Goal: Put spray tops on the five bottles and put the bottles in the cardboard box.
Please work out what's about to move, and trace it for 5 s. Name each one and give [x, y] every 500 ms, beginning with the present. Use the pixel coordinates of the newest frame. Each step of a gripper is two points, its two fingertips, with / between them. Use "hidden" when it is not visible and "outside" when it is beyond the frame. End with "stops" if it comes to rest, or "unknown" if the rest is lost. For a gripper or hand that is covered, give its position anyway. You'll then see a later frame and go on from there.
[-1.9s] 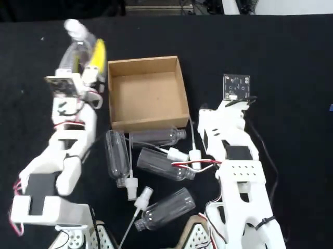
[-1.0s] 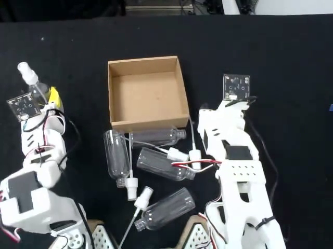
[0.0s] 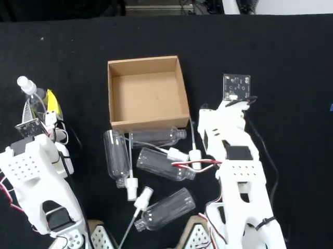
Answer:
clear bottle with white spray top: [37, 99] [38, 98] [39, 99] [40, 99] [38, 99] [36, 99] [62, 81] [87, 63] [105, 55] [111, 60] [117, 65]
left gripper: [28, 99]/[48, 89] [28, 99]/[50, 89] [28, 100]/[54, 89] [29, 100]/[57, 88] [28, 98]/[53, 87] [26, 96]/[48, 86] [52, 77]/[75, 69] [77, 57]/[102, 53] [95, 47]/[120, 45] [102, 52]/[126, 51] [109, 57]/[131, 56]

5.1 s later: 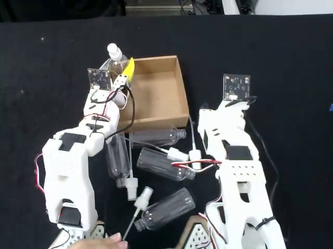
left gripper: [110, 58]/[132, 58] [111, 58]/[134, 58] [113, 57]/[136, 59] [113, 56]/[139, 59] [112, 52]/[142, 56] [111, 47]/[145, 53] [107, 56]/[143, 62] [103, 65]/[140, 71] [96, 82]/[134, 88] [85, 119]/[122, 119] [85, 134]/[117, 136]

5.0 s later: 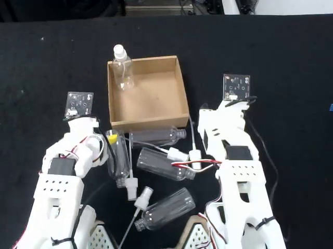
clear plastic bottle: [118, 158] [118, 158] [112, 158] [104, 158] [96, 158] [95, 157] [95, 155] [93, 152] [53, 158] [27, 170] [25, 179]
left gripper: [85, 134]/[117, 136] [85, 139]/[127, 137] [80, 143]/[117, 146] [74, 146]/[104, 157] [68, 150]/[90, 168] [86, 147]/[97, 177] [88, 146]/[100, 174] [79, 151]/[91, 172] [39, 167]/[58, 177] [16, 172]/[42, 177] [13, 167]/[45, 168]

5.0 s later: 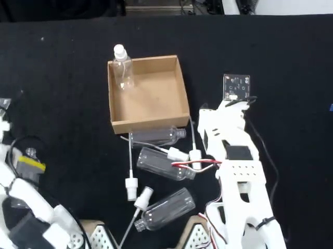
clear plastic bottle: [25, 179] [27, 177] [23, 177] [22, 177] [20, 178] [18, 169] [32, 141] [47, 128] [52, 130] [56, 132] [61, 131]
left gripper: [13, 167]/[45, 168] [14, 169]/[49, 166] [14, 171]/[36, 171] [12, 171]/[34, 172] [11, 172]/[33, 172] [9, 163]/[31, 162] [23, 131]/[45, 128] [37, 116]/[59, 113] [42, 118]/[64, 116] [47, 121]/[69, 118] [51, 121]/[73, 118]
right gripper: [204, 105]/[224, 108] [204, 106]/[224, 109] [204, 106]/[224, 109] [204, 106]/[224, 109] [204, 106]/[224, 109] [204, 106]/[224, 109] [204, 106]/[224, 109] [204, 108]/[223, 111] [204, 112]/[222, 114] [203, 115]/[222, 117] [204, 116]/[222, 118]

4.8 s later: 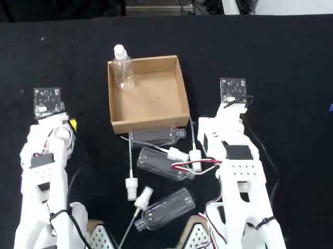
clear plastic bottle: [61, 133] [61, 129] [60, 125] [60, 122] stops
white spray top with tube: [195, 149] [195, 149] [195, 149] [195, 149] [195, 150] [195, 150] [195, 151] [195, 152] [195, 154] [225, 139] [249, 143]
right gripper: [203, 115]/[222, 117] [204, 118]/[221, 119] [204, 122]/[221, 122] [204, 125]/[221, 124] [200, 132]/[217, 130] [193, 150]/[210, 147] [191, 158]/[206, 155] [191, 161]/[204, 158] [191, 164]/[203, 161] [221, 150]/[232, 149] [241, 150]/[251, 154]

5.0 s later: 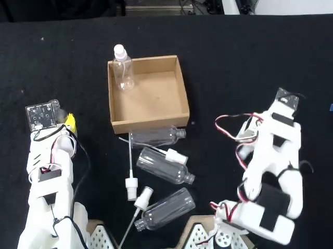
clear plastic bottle: [60, 122] [60, 122] [60, 122] [60, 122] [60, 122] [60, 122] [60, 122] [60, 121] [62, 118] [63, 114] [63, 110]
white spray top with tube: [249, 143] [247, 144] [249, 149] hidden hidden hidden hidden hidden hidden hidden [130, 51]
left gripper: [48, 118]/[71, 113] [48, 118]/[71, 113] [48, 118]/[71, 113] [48, 118]/[71, 113] [48, 118]/[71, 113] [48, 118]/[71, 113] [48, 118]/[71, 113] [48, 117]/[71, 112] [49, 112]/[74, 107] [50, 106]/[76, 102] [50, 101]/[78, 97]
right gripper: [241, 150]/[251, 154] [242, 151]/[252, 149] [248, 157]/[249, 147] [252, 160]/[257, 151] [262, 148]/[272, 150] [263, 151]/[273, 150] [262, 150]/[273, 150] [254, 137]/[265, 136] [203, 104]/[219, 100] [152, 70]/[173, 63] [112, 43]/[136, 34]

